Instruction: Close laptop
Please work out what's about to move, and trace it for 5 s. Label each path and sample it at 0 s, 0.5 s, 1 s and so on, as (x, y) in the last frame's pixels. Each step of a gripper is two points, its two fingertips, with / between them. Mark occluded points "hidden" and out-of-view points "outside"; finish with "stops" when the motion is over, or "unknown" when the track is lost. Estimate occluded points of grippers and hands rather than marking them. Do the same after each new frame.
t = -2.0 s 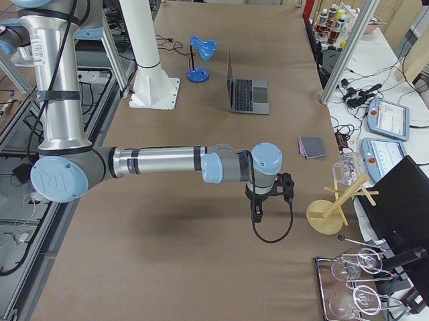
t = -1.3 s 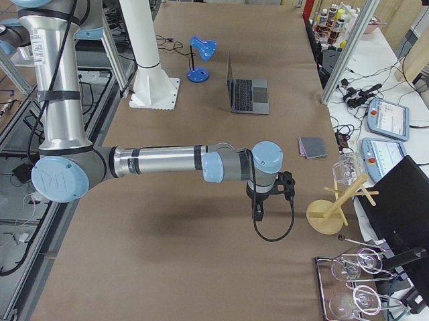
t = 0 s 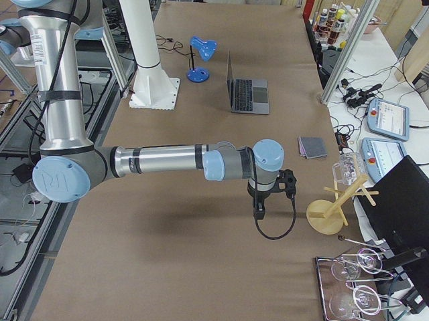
robot's left gripper: outside outside outside (254, 3)/(255, 7) (248, 24)/(250, 28) (241, 38)/(243, 42) (236, 49)/(236, 51) (228, 55)/(228, 55) (216, 60)/(216, 60) (211, 64)/(211, 64) (212, 68)/(212, 68)
robot's right gripper: (254, 191)/(257, 214) (255, 190)/(257, 213) (267, 177)/(272, 199) (278, 148)/(283, 169) (259, 111)/(262, 129) (232, 94)/(233, 110) (220, 93)/(222, 109) (215, 103)/(216, 107) (210, 102)/(210, 102) (208, 96)/(208, 96) (218, 89)/(218, 89)

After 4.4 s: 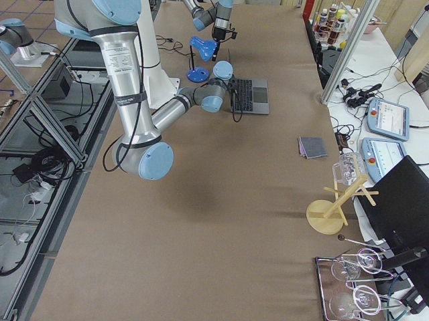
robot's left gripper: (212, 62)/(212, 62) (211, 68)/(211, 68) (223, 66)/(223, 66) (243, 64)/(243, 64) (253, 68)/(253, 68) (258, 75)/(258, 75) (258, 77)/(258, 77) (258, 78)/(258, 78) (257, 82)/(257, 82) (260, 76)/(260, 76) (264, 54)/(267, 57)
robot's right gripper: (208, 98)/(208, 98) (214, 91)/(214, 91) (228, 83)/(228, 83) (237, 83)/(237, 83) (250, 86)/(250, 86) (260, 93)/(260, 93) (262, 99)/(262, 99) (263, 97)/(263, 97) (268, 90)/(268, 90) (277, 85)/(277, 85) (288, 92)/(290, 101)

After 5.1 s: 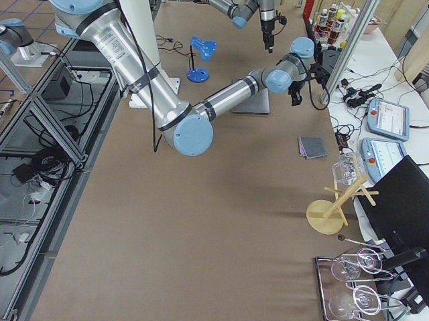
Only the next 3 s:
robot's left gripper: (265, 46)/(268, 49) (263, 12)/(264, 18) (249, 1)/(249, 8) (242, 1)/(242, 6) outside/(243, 2) stops
robot's right gripper: (290, 98)/(294, 109) (289, 139)/(297, 157) (258, 182)/(264, 203) (247, 202)/(253, 224) (249, 202)/(255, 224) (251, 196)/(257, 218) (251, 195)/(256, 217)

